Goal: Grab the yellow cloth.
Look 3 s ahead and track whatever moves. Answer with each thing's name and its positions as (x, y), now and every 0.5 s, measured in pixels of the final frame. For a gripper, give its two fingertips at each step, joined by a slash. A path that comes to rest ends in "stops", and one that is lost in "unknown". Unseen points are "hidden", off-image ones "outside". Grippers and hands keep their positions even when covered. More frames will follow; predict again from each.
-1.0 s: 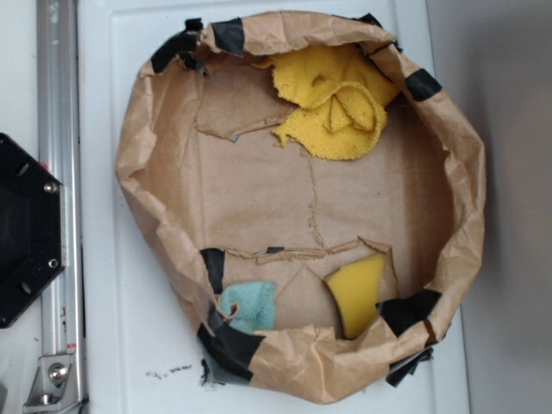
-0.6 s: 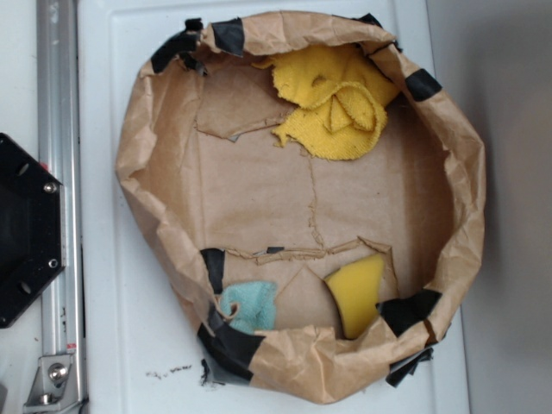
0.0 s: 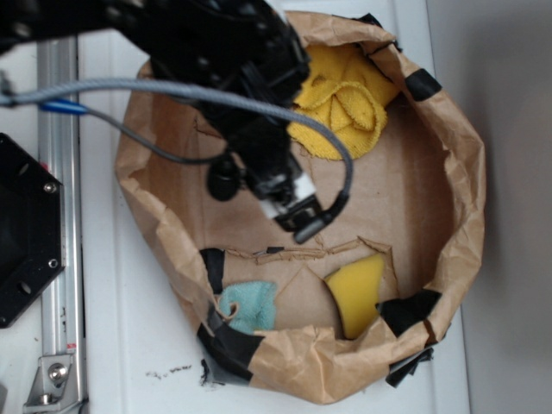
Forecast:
yellow cloth: (332, 100) (332, 100) (332, 100) (332, 101) (331, 104) (318, 135) (298, 183)
black robot gripper: (298, 220)/(246, 121) (341, 223)/(291, 139) (388, 179)/(343, 99) (388, 168)/(350, 98) (361, 147)/(341, 110) (320, 151)/(310, 138) (280, 179)/(270, 166)

